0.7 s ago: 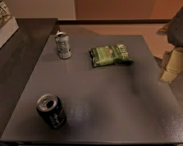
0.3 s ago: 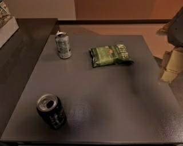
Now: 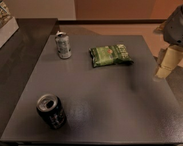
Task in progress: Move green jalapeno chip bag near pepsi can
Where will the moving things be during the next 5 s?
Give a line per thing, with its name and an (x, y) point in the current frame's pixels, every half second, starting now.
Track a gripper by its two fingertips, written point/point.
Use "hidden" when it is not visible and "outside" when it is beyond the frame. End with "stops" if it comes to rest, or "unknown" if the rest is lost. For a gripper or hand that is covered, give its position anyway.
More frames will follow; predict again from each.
green jalapeno chip bag: (110, 56) (110, 56) (110, 56) (110, 56) (110, 56) (110, 56) (111, 55) (111, 54) (112, 52) (112, 50) (112, 52)
robot gripper: (157, 79)/(154, 31) (145, 71)/(148, 30) (134, 68)/(140, 31) (125, 67)/(131, 34) (116, 67)/(121, 38) (113, 67)/(117, 42) (111, 64)/(115, 46) (111, 59)/(114, 49) (111, 55)/(113, 49) (111, 52)/(113, 47) (111, 54)/(113, 48)

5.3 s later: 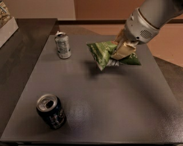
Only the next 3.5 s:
green jalapeno chip bag: (113, 55) (113, 61) (113, 63) (108, 73) (103, 84) (99, 90) (96, 96) (94, 100)
robot gripper: (112, 57)/(114, 50) (112, 63)/(114, 56) (112, 66)/(113, 58) (107, 75)/(109, 68) (103, 86)/(104, 78) (101, 94)/(101, 81) (99, 102)/(97, 85) (98, 107)/(94, 87)

